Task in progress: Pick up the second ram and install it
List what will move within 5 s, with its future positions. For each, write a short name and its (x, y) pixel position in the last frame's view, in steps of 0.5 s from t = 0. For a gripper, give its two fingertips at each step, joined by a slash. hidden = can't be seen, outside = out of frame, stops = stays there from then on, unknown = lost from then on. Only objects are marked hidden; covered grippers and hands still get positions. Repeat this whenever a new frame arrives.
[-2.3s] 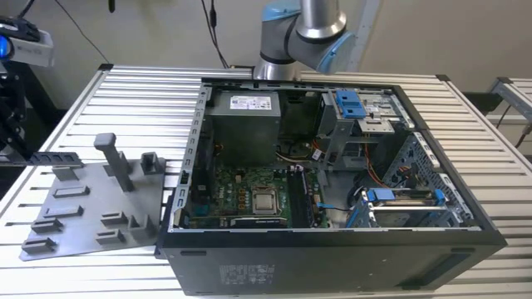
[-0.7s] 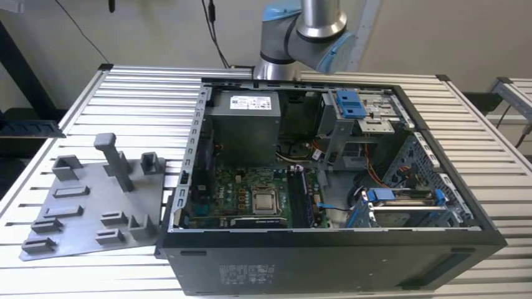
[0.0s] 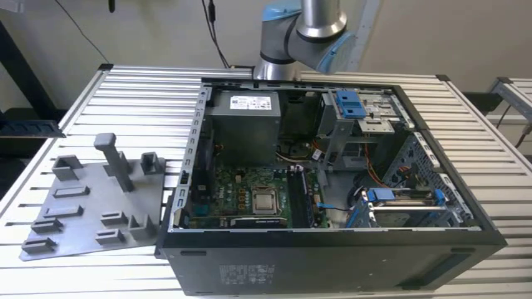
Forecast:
RAM stick: (2, 129) (3, 129) (11, 129) (22, 129) (36, 128) (49, 128) (62, 127) (80, 126) (99, 126) (112, 125) (123, 124)
gripper: outside outside outside (3, 144)/(1, 147) (18, 143)/(17, 145) (33, 141)/(32, 144) (46, 139)/(45, 142) (63, 137)/(62, 140) (83, 135)/(82, 138) (100, 133)/(100, 135) (110, 132)/(109, 134)

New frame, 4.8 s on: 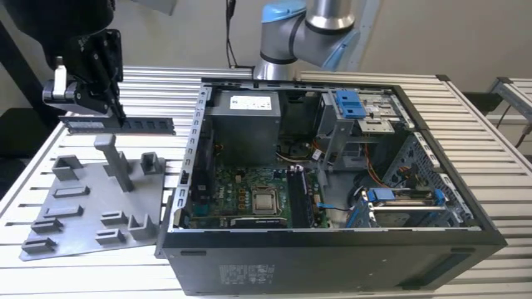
RAM stick: (119, 125) (129, 124) (139, 124) (149, 124) (160, 124) (170, 124) (182, 125) (198, 125) (214, 125) (230, 125) (241, 125)
gripper: (106, 132)/(105, 135) (115, 131)/(115, 133) (127, 129)/(126, 132) (136, 128)/(135, 131) (146, 127)/(146, 130) (158, 126)/(158, 129) (172, 125)/(172, 128) (188, 124)/(188, 127) (207, 123)/(207, 125) (223, 122)/(223, 124) (237, 121)/(237, 123)

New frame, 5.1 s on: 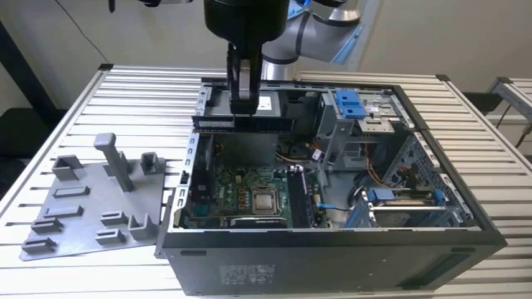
RAM stick: (244, 125) (254, 125) (264, 124) (272, 124) (281, 123) (290, 123) (299, 123) (309, 122) (319, 122) (330, 122) (333, 122)
gripper: (239, 120)/(239, 123) (250, 119)/(251, 122) (260, 118)/(260, 121) (269, 117)/(269, 119) (278, 116)/(278, 118) (287, 115)/(287, 117) (296, 113)/(296, 116) (306, 112)/(307, 115) (318, 111)/(318, 113) (329, 110)/(330, 112) (336, 109)/(337, 112)

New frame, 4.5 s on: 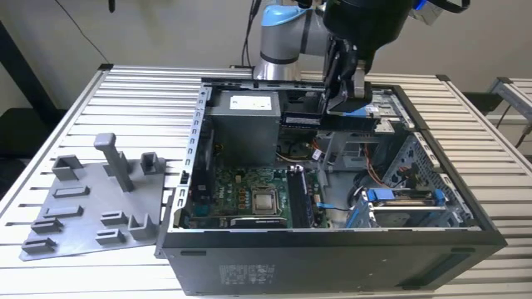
RAM stick: (330, 122) (333, 122) (334, 122) (334, 121) (332, 116) (330, 113) (328, 110) (327, 107) (325, 104) (324, 101) (322, 98)
gripper: (329, 110)/(330, 112) (336, 109)/(337, 112) (337, 109)/(337, 112) (337, 109)/(337, 111) (334, 104)/(335, 106) (332, 98)/(332, 101) (330, 96)/(331, 98) (328, 93)/(329, 95) (326, 86)/(326, 88) (324, 82)/(325, 84) (324, 81)/(325, 83)

